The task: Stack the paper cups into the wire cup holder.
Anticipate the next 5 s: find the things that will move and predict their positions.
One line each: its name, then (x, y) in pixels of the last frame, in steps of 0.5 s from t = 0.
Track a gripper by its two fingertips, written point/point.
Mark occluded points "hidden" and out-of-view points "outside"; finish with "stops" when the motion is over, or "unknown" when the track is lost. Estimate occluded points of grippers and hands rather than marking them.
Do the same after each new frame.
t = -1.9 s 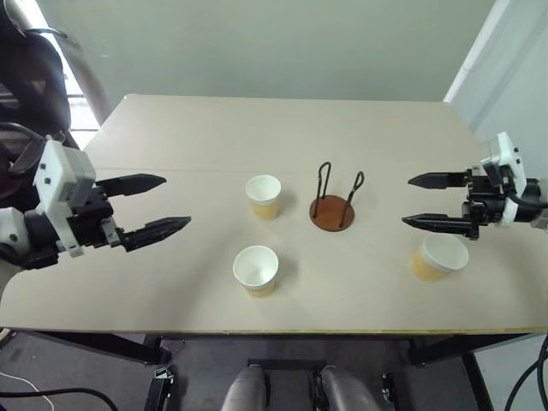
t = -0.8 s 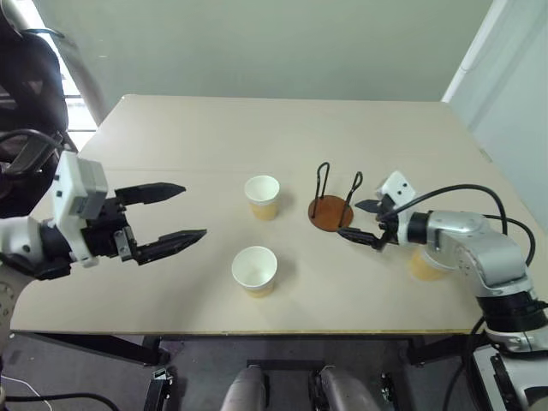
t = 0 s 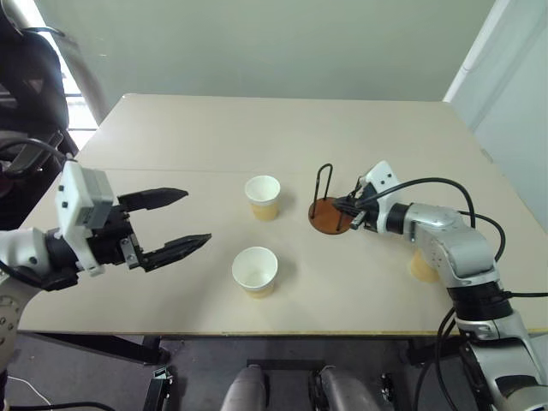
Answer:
wire cup holder with wooden base: (334, 204) (329, 248) (328, 278) (330, 283) stops
paper cup with tan sleeve: (438, 257) (436, 257) (434, 258) (437, 260) (440, 262) (440, 262) (442, 264) (431, 221) (416, 167) (367, 212) (357, 243)
left gripper: (188, 193)/(212, 235) (196, 207)/(214, 250) (202, 220)/(217, 265) (204, 222)/(218, 267) (208, 210)/(220, 259) (240, 216)/(243, 267) (242, 218)/(243, 269) (235, 219)/(237, 270) (229, 220)/(232, 270) (226, 227)/(230, 278) (224, 233)/(229, 283)
right gripper: (334, 201)/(332, 204) (335, 247)/(334, 251) (338, 278)/(337, 283) (347, 277)/(351, 303) (379, 249)/(386, 297) (434, 254)/(432, 300) (435, 259)/(431, 299) (435, 221)/(423, 252) (436, 172)/(416, 194) (383, 221)/(372, 238) (367, 253)/(361, 267)

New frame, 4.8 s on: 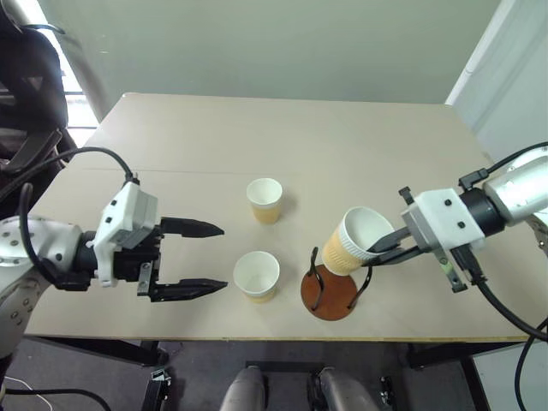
wire cup holder with wooden base: (332, 285) (337, 283) (337, 283) (337, 283) (339, 283) (339, 283) (339, 283) (343, 284) (349, 285) (355, 287) (355, 286)
paper cup with tan sleeve: (357, 241) (358, 246) (351, 257) (338, 272) (341, 273) (341, 273) (341, 273) (345, 274) (351, 275) (356, 278) (356, 276)
paper cup with tan sleeve: (257, 277) (257, 277) (257, 277) (257, 277) (259, 277) (257, 276) (254, 275) (296, 240) (343, 210) (362, 234) (365, 252)
paper cup with tan sleeve: (265, 200) (265, 200) (265, 200) (265, 200) (269, 199) (269, 199) (269, 199) (273, 199) (278, 200) stops
left gripper: (224, 233)/(229, 283) (224, 233)/(229, 283) (225, 236)/(228, 286) (233, 256)/(226, 308) (253, 271)/(230, 320) (250, 280)/(238, 307) (248, 289)/(247, 295) (287, 252)/(286, 260) (330, 220)/(328, 231) (348, 243)/(344, 252) (351, 260)/(347, 267)
right gripper: (367, 251)/(361, 265) (366, 257)/(360, 270) (361, 252)/(363, 277) (375, 219)/(391, 271) (468, 192)/(457, 240) (482, 200)/(468, 249) (496, 208)/(478, 259) (501, 197)/(482, 258) (503, 192)/(484, 265) (491, 215)/(470, 290) (489, 217)/(465, 291)

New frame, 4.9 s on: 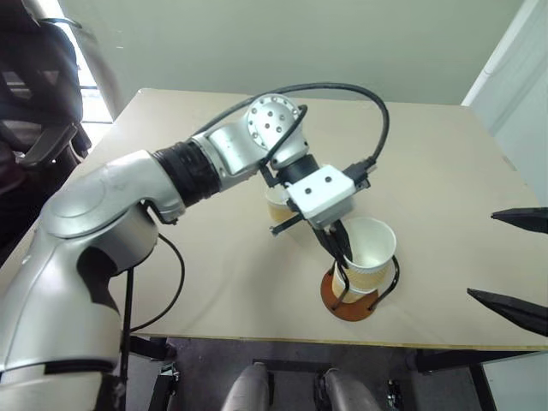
wire cup holder with wooden base: (355, 286) (352, 284) (349, 282) (345, 280) (356, 283) (356, 283) (356, 283) (356, 284) (353, 281) (348, 279) (346, 277)
paper cup with tan sleeve: (357, 277) (354, 275) (350, 273) (346, 271) (357, 274) (357, 274) (357, 275) (358, 276) (354, 273) (350, 272) (349, 271)
paper cup with tan sleeve: (366, 252) (360, 253) (354, 268) (349, 266) (360, 269) (360, 269) (361, 269) (361, 271) (357, 268) (353, 267) (351, 266)
paper cup with tan sleeve: (282, 201) (282, 201) (282, 201) (278, 201) (289, 201) (287, 200) (294, 184) (347, 145) (352, 209) (351, 240) (352, 252)
left gripper: (352, 260)/(348, 268) (348, 259)/(344, 265) (361, 253)/(327, 272) (295, 166)/(277, 205) (290, 179)/(281, 213) (286, 198)/(278, 223) (289, 197)/(289, 203) (331, 168)/(335, 176) (337, 219)/(335, 229) (346, 236)/(332, 252) (367, 230)/(331, 254)
right gripper: (491, 216)/(467, 290) (485, 220)/(460, 294) (479, 217)/(454, 289) (475, 205)/(450, 271) (467, 199)/(446, 266) (476, 200)/(452, 268) (480, 203)/(456, 270) (501, 206)/(475, 272) (516, 217)/(485, 286) (518, 221)/(485, 289) (509, 220)/(478, 289)

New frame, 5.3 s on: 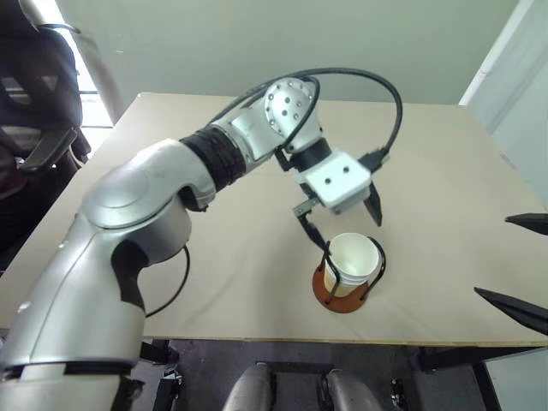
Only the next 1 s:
wire cup holder with wooden base: (345, 276) (342, 277) (334, 273)
paper cup with tan sleeve: (348, 271) (344, 272) (336, 268)
paper cup with tan sleeve: (350, 265) (347, 267) (338, 262)
paper cup with tan sleeve: (352, 259) (348, 261) (339, 256)
left gripper: (379, 226)/(330, 255) (247, 205)/(240, 244) (172, 218)/(181, 261)
right gripper: (504, 219)/(474, 289) (492, 201)/(473, 254) (469, 170)/(463, 224)

